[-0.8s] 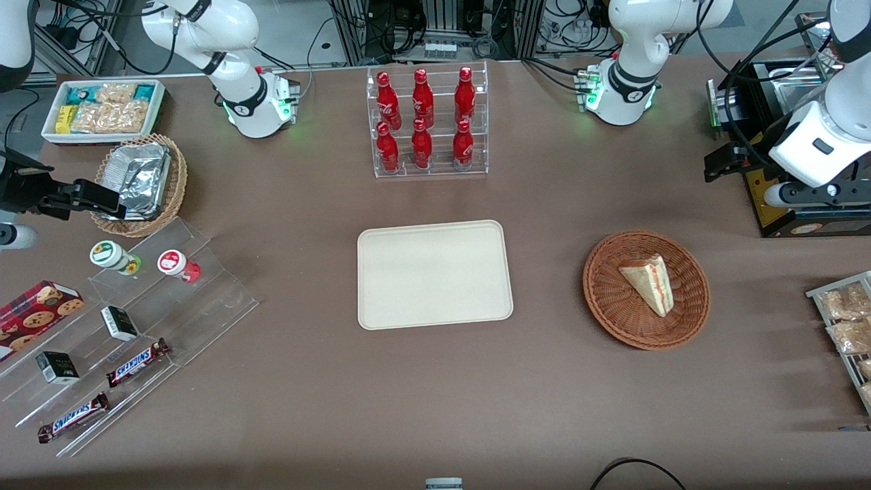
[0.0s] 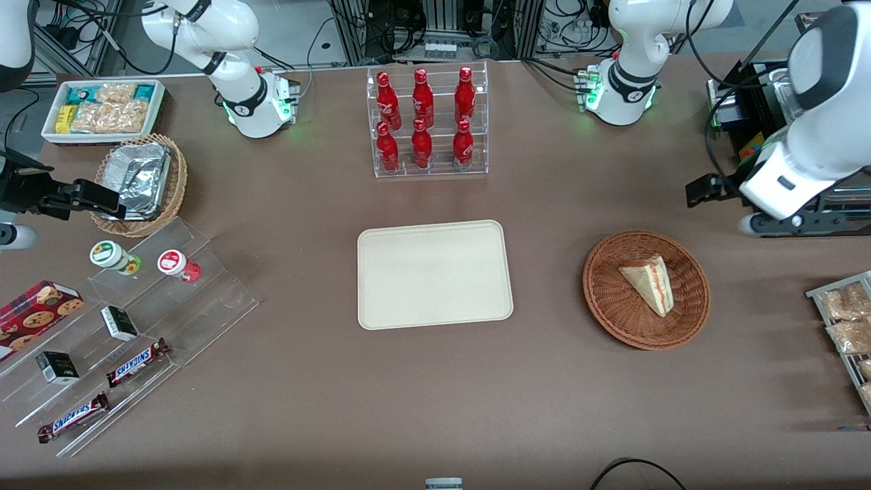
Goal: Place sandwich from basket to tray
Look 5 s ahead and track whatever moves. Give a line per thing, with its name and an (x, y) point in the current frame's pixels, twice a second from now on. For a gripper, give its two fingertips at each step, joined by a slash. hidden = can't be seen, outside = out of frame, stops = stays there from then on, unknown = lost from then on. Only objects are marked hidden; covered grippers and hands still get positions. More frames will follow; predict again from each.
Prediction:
triangular sandwich: (651, 283) (651, 283) (651, 283) (651, 283) (651, 283) (643, 282) (635, 281) (627, 280) (559, 275) (488, 268) (452, 267)
gripper: (692, 202)/(742, 200) (666, 229)/(711, 228) (652, 245)/(693, 242) (644, 265)/(678, 250) (640, 275)/(669, 255) (635, 278)/(664, 258) (644, 272)/(653, 265) (624, 264)/(629, 261) (558, 253)/(564, 252) (483, 249)/(489, 249) (436, 247)/(442, 246)

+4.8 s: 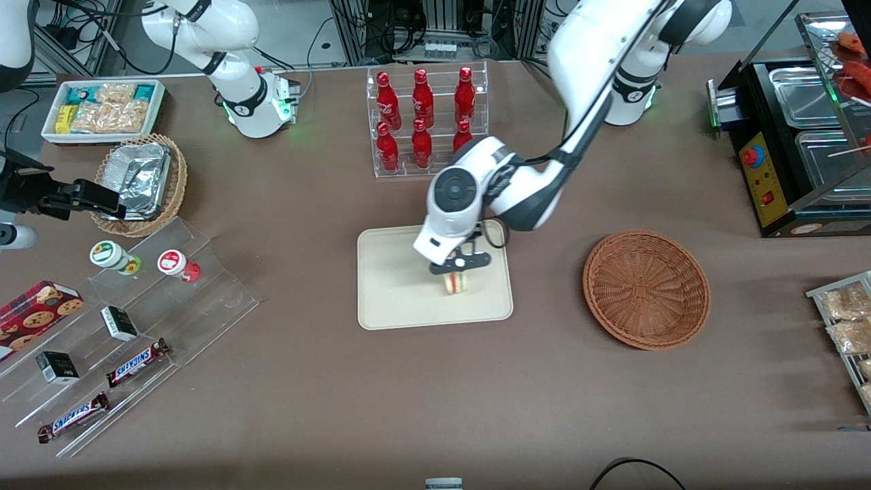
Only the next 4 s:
triangular sandwich: (455, 265) (449, 269) (444, 272) stops
gripper: (450, 246)/(456, 245) (433, 249)/(439, 248) (436, 254)/(442, 253) (437, 257)/(442, 256) (427, 260)/(449, 256) (419, 259)/(457, 253) (451, 274)/(491, 262) (520, 286)/(563, 276) (601, 266)/(648, 261)

